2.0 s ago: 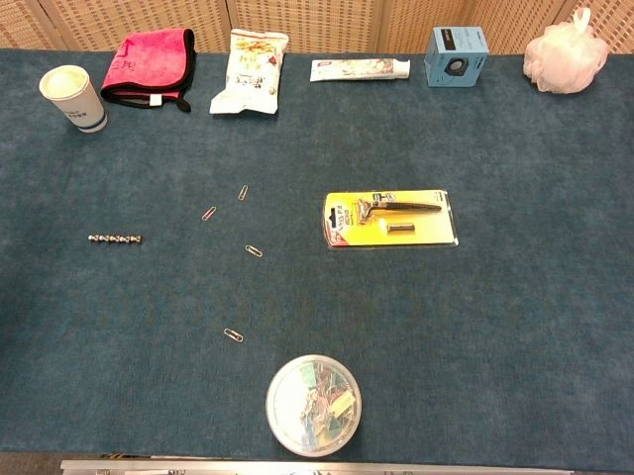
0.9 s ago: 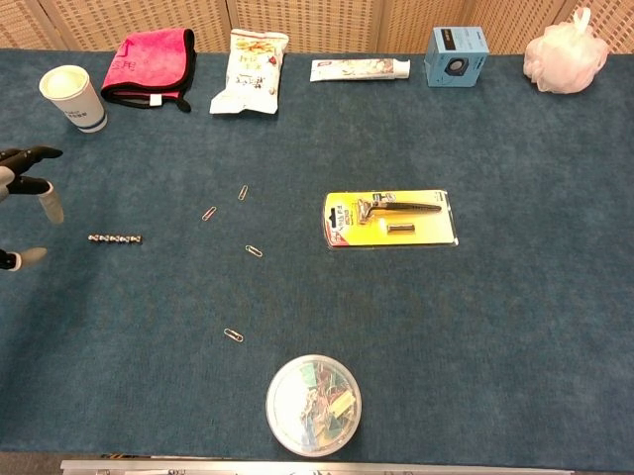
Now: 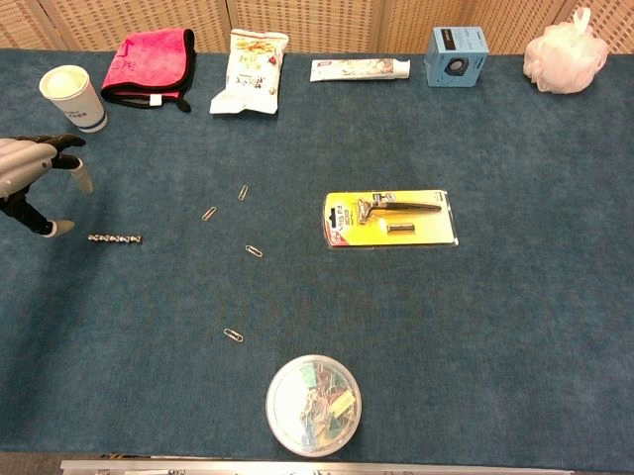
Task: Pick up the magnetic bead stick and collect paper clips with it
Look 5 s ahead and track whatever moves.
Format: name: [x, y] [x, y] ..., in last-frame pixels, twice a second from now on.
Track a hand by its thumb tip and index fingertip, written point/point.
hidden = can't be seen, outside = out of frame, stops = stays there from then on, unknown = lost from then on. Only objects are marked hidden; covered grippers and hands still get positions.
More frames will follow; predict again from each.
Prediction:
left robot hand: [72, 225]/[89, 191] [89, 236]/[100, 209] [92, 238]/[100, 214] [95, 239]/[100, 218] [100, 242]/[104, 223] [98, 242]/[100, 223] [101, 245]/[101, 227] [100, 245]/[98, 232] [101, 244]/[96, 233] [99, 242]/[95, 234] [97, 240]/[93, 232]

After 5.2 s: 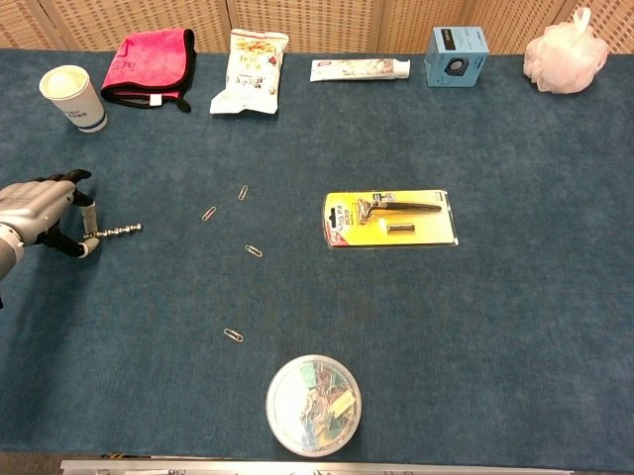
magnetic bead stick: [113, 232] [116, 233] [120, 236] [134, 238] [168, 241] [202, 244] [219, 244] [229, 242] [219, 213] [197, 197] [193, 200]
silver paper clip: [254, 251] [254, 251] [254, 251] [254, 251] [254, 251] [254, 251] [254, 252] [253, 250] [244, 220] [220, 203] [215, 206]
left robot hand: [97, 239]/[92, 232] [97, 237]/[92, 230] [101, 237]/[96, 230] [114, 239]/[110, 231] [148, 241]/[145, 231] [184, 243]/[182, 233] [200, 243]/[198, 234] [210, 241]/[208, 232] [200, 212]/[197, 203] [179, 196]/[175, 187] [175, 199]/[171, 190]

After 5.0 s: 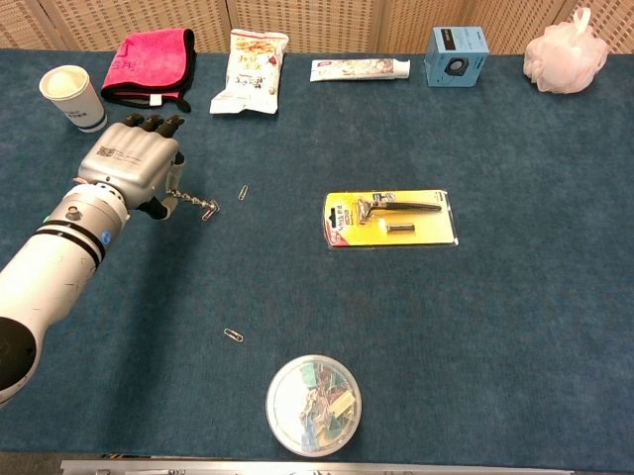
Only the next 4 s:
magnetic bead stick: [193, 200] [189, 204] [212, 191] [216, 186] [223, 189] [205, 186] [141, 216] [107, 250] [94, 264]
silver paper clip: [215, 206] [212, 209] [235, 197] [237, 192] [243, 197] [229, 193] [169, 220] [131, 249] [120, 253]
pink paper clip: [209, 213] [209, 213] [231, 202] [233, 197] [239, 200] [225, 199] [165, 225] [129, 252] [120, 255]
silver paper clip: [243, 193] [243, 193] [243, 193] [243, 193] [244, 193] [230, 187] [170, 215] [133, 247] [119, 252]
left robot hand: [175, 199]/[171, 190] [172, 203]/[168, 194] [195, 191]/[192, 182] [201, 185]/[198, 176] [209, 187]/[207, 178] [187, 186]/[184, 176] [119, 216]/[119, 202] [86, 234]/[101, 198] [57, 235]/[83, 171]

